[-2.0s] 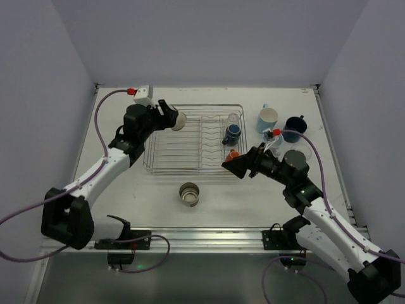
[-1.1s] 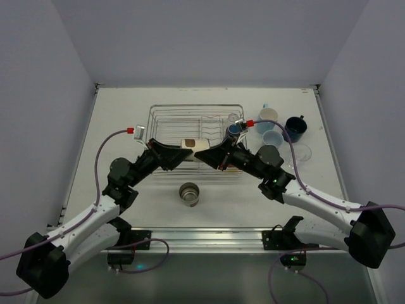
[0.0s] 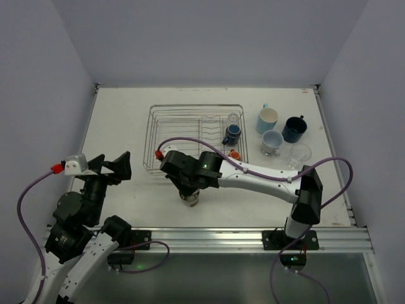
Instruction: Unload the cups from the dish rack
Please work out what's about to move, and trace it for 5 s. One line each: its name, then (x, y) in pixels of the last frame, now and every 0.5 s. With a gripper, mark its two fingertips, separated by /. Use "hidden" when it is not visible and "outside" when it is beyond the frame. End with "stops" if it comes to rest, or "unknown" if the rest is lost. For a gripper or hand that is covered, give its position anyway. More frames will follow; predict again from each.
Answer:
small dark blue mug: (232, 134) (232, 134) (232, 134) (232, 134) hidden (232, 134) (232, 134) (232, 134) (232, 134) (230, 131) (227, 127)
robot's left gripper: (104, 154)/(128, 151) (99, 156)/(123, 153) (99, 156)/(122, 152) (100, 156)/(123, 152) (135, 146)/(157, 148) (199, 138)/(218, 145) (221, 127)/(239, 137) (227, 124)/(242, 135) (230, 127)/(241, 135) (225, 121)/(237, 129) (217, 120)/(229, 125)
robot's right gripper: (184, 190)/(185, 190) (182, 191)/(183, 191) (183, 193)/(184, 192) (179, 197)/(187, 190) (189, 176)/(199, 170) (247, 154)/(255, 154) (253, 156)/(260, 156) (253, 159)/(260, 159) (252, 159)/(260, 159) (238, 158)/(250, 156) (233, 156)/(242, 152)

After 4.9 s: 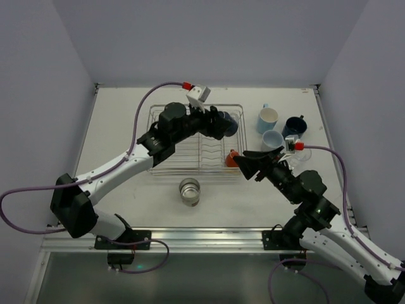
small dark blue mug: (228, 125) (222, 142) (224, 146) (223, 152) (225, 176) (229, 197) (221, 200) stops
robot's left gripper: (219, 116)/(231, 122) (215, 133)/(223, 136) (218, 139)/(221, 142) (217, 143)/(220, 146) (187, 133)/(202, 141) (154, 134)/(177, 142) (145, 138)/(169, 144) (148, 139)/(172, 146) (186, 138)/(206, 147) (221, 118)/(239, 127) (228, 113)/(244, 122)
robot's right gripper: (234, 156)/(242, 152) (228, 156)/(235, 152) (220, 158)/(224, 154) (214, 156)/(216, 154) (220, 176)/(221, 175) (225, 204)/(226, 204) (212, 202)/(214, 201) (203, 201)/(214, 195) (232, 170)/(232, 170) (250, 171)/(251, 171) (255, 172)/(257, 172)

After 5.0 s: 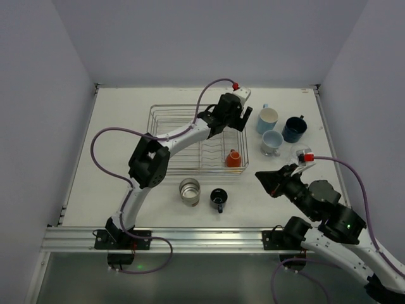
small clear glass: hidden hidden hidden (224, 119) (222, 134) (223, 138) (226, 140) (246, 154) hidden hidden (265, 174)
robot's left gripper: (228, 113)/(244, 121) (228, 118)/(238, 123) (223, 116)/(233, 121) (216, 120)/(225, 124) (216, 134)/(221, 137) (217, 140)/(220, 142) (217, 143)/(221, 148) (192, 137)/(206, 146) (159, 146)/(180, 158) (164, 156)/(183, 169) (176, 158)/(193, 171)
robot's right gripper: (256, 172)/(257, 172) (254, 173)/(255, 173) (240, 174)/(246, 172) (231, 160)/(236, 158) (224, 153)/(229, 149) (220, 148)/(222, 146) (220, 146)/(220, 146) (239, 157)/(240, 157) (263, 167)/(263, 167) (258, 172)/(259, 173) (255, 171)/(260, 172)

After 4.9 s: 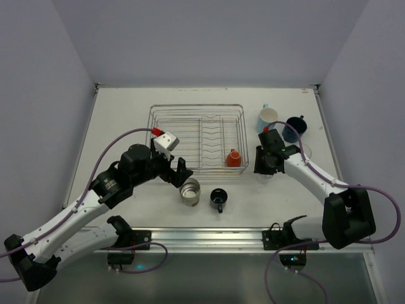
small orange cup: (234, 159) (234, 159) (234, 159) (234, 159) (233, 158) (233, 156) hidden (225, 139) (222, 127) (225, 135) (229, 143)
robot's left gripper: (175, 158)/(192, 172) (197, 147)/(213, 158) (225, 139)/(238, 153) (232, 145)/(242, 159) (233, 149)/(241, 161) (234, 148)/(240, 155) (225, 140)/(232, 147) (224, 130)/(231, 137) (217, 118)/(226, 122) (217, 127)/(225, 129) (223, 136)/(228, 137)
robot's right gripper: (256, 172)/(260, 172) (259, 154)/(267, 155) (261, 161)/(268, 161) (260, 162)/(266, 162) (260, 162)/(266, 162) (260, 162)/(266, 162) (259, 163)/(266, 163) (251, 163)/(257, 163) (238, 153)/(245, 153) (229, 147)/(235, 146) (228, 145)/(230, 144)

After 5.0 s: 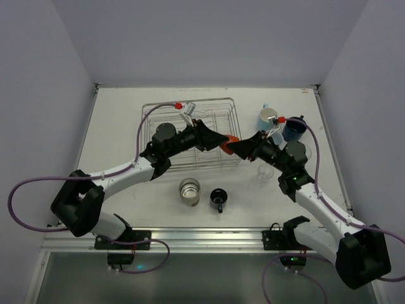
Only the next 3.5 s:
small orange cup: (230, 144) (234, 147) (254, 174) (255, 192) (246, 195) stops
robot's left gripper: (224, 137)/(228, 138) (224, 136)/(230, 139) (187, 132)/(203, 142) (146, 144)/(169, 153) (143, 147)/(166, 155) (143, 148)/(166, 156) (140, 142)/(164, 150) (112, 122)/(138, 129)
robot's right gripper: (227, 145)/(230, 144) (227, 149)/(227, 148) (244, 174)/(246, 174) (245, 195)/(247, 195) (238, 198)/(240, 198) (234, 195)/(242, 195) (238, 173)/(255, 169) (287, 160)/(301, 151)

